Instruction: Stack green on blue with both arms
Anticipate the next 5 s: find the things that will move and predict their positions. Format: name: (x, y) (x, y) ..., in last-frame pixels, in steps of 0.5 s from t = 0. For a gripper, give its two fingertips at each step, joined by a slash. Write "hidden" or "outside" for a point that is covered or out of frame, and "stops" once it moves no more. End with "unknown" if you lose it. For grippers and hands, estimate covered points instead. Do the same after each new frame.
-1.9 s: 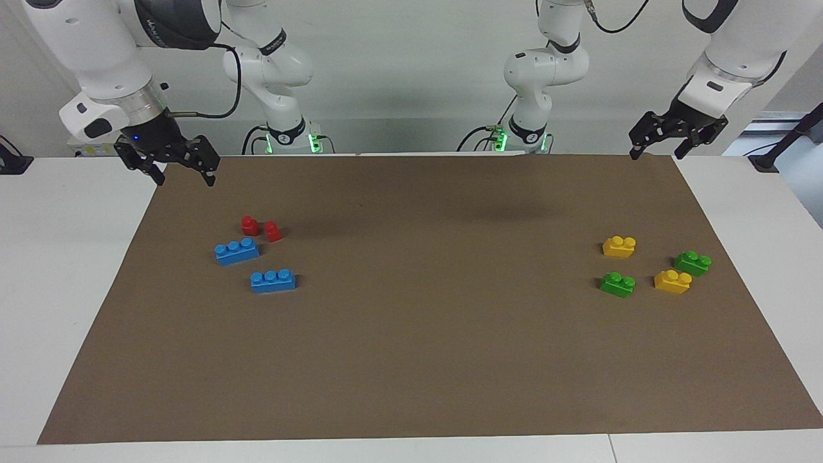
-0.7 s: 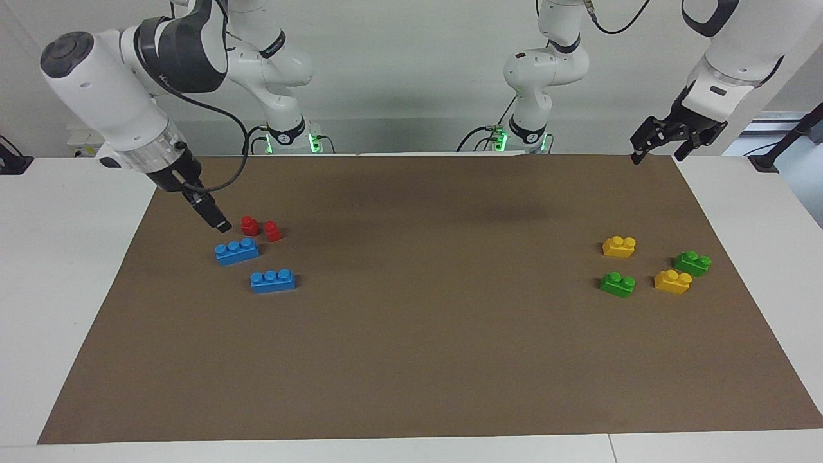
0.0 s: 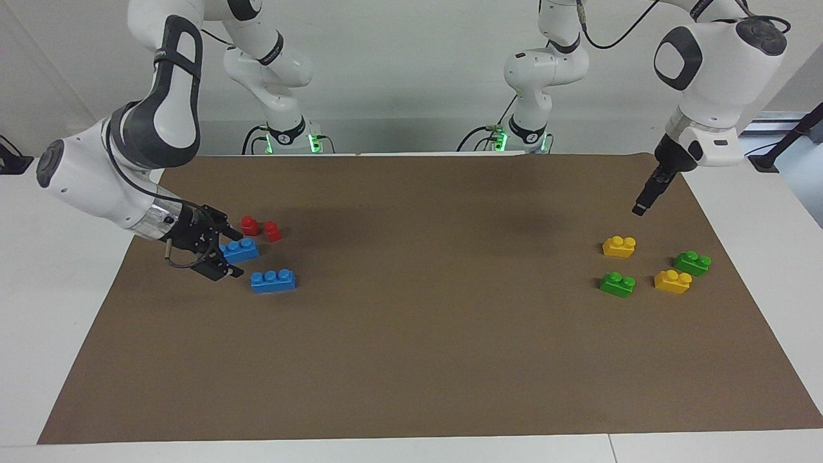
long blue brick: (273, 280) (273, 280) (273, 280) (273, 280) (272, 280) (268, 278) (331, 251) (392, 239) (436, 238) (441, 241) (436, 246)
green brick: (617, 284) (617, 284) (617, 284) (617, 284) (617, 284) (617, 284) (617, 286) (618, 284) (597, 263) (541, 235) (484, 223)
robot's left gripper: (640, 211)/(656, 189) (638, 250)/(646, 224) (639, 269)/(645, 242) (645, 285)/(641, 255) (637, 296)/(632, 267) (633, 300)/(628, 270) (631, 298)/(627, 277) (631, 295)/(629, 284) (613, 270)/(610, 258) (553, 242)/(550, 230) (491, 229)/(489, 218)
robot's right gripper: (241, 240)/(242, 273) (249, 258)/(251, 292) (255, 261)/(257, 293) (260, 266)/(261, 298) (264, 274)/(266, 290) (257, 278)/(259, 288) (304, 256)/(305, 268) (383, 231)/(384, 244) (431, 233)/(431, 244) (433, 236)/(432, 246) (431, 240)/(430, 250)

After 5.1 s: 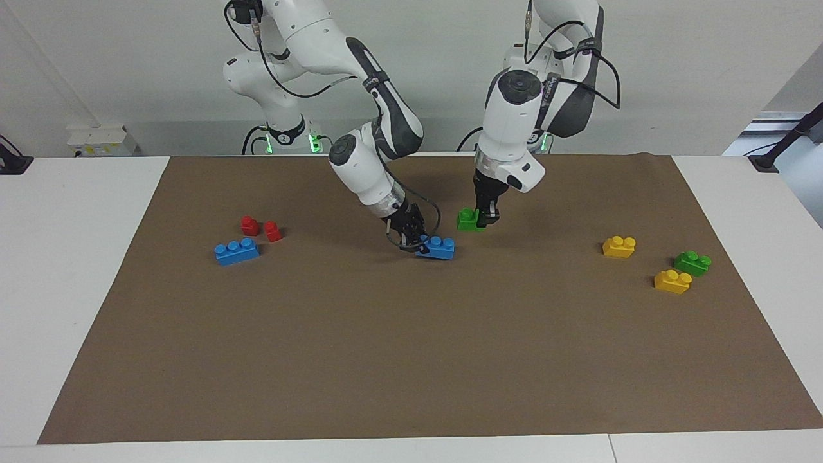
green brick: (471, 220) (456, 223) (446, 229) (449, 232) stops
robot's left gripper: (483, 227)/(480, 216) (463, 229)/(462, 220) (455, 235)/(454, 226) (457, 240)/(456, 231) (459, 238)/(459, 228) (454, 238)/(454, 229) (452, 242)/(452, 233) (490, 252)/(488, 225) (545, 255)/(539, 227) (586, 256)/(590, 228) (607, 246)/(628, 224)
robot's right gripper: (429, 242)/(428, 252) (429, 241)/(428, 251) (429, 241)/(429, 251) (431, 239)/(431, 249) (430, 239)/(430, 249) (430, 239)/(430, 249) (430, 240)/(430, 249) (425, 232)/(424, 257) (364, 237)/(360, 269) (282, 218)/(290, 249) (223, 190)/(252, 206)

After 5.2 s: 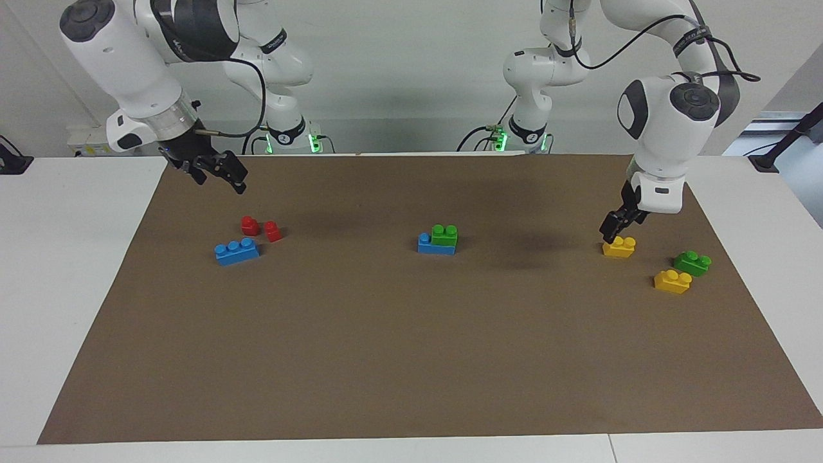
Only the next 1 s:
robot's left gripper: (611, 240)/(638, 221) (618, 211)/(656, 202) (624, 184)/(663, 178)
robot's right gripper: (204, 182)/(241, 190) (186, 179)/(230, 178) (182, 178)/(227, 177)

